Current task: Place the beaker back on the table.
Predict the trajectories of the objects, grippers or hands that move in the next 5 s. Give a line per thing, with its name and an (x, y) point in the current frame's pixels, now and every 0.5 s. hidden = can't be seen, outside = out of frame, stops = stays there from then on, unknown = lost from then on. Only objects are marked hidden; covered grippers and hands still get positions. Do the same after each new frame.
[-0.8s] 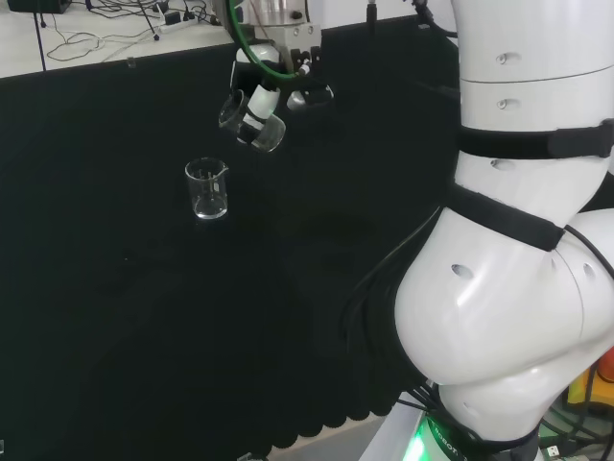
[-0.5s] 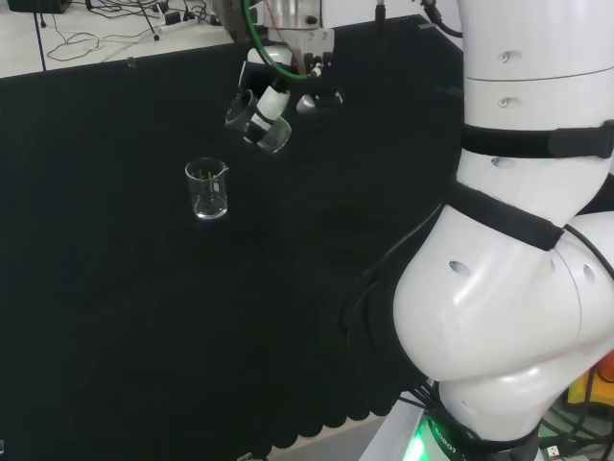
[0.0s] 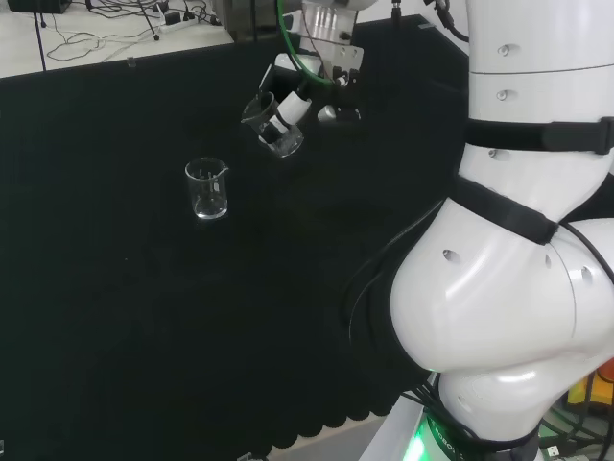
clear glass beaker: (273, 125) (270, 135) (267, 145) (268, 151) (269, 154) (269, 158) (270, 159) (272, 161) (275, 163) stops
robot's hand: (259, 125) (260, 135) (256, 144) (255, 148) (257, 151) (256, 155) (256, 157) (262, 160) (265, 163) (268, 165) (270, 166)

